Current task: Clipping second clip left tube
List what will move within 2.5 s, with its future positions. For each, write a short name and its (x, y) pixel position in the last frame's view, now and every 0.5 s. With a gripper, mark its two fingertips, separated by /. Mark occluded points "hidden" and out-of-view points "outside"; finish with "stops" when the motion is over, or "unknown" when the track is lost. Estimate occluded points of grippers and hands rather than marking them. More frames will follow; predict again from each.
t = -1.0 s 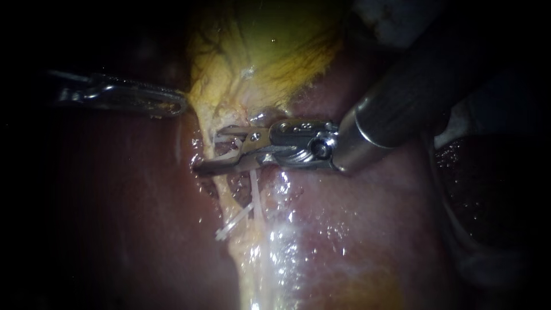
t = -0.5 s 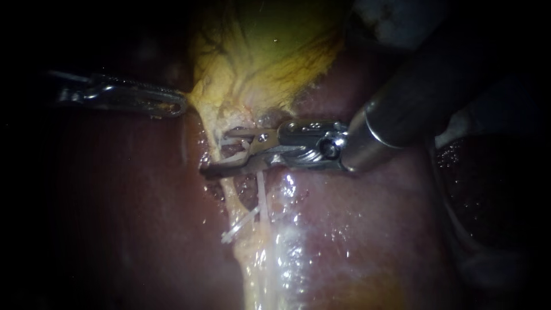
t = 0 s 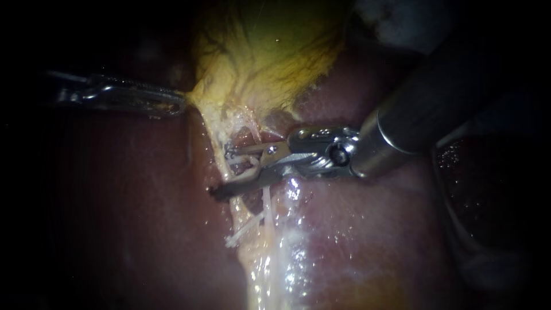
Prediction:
white surgical clip: (239, 170) (243, 186) (239, 198) (234, 213) (233, 227) (229, 228)
right gripper: (225, 152)/(211, 194) (223, 176)/(217, 209) (217, 195)/(216, 217) (208, 216)/(218, 235) (206, 230)/(216, 250) (201, 236)/(208, 246)

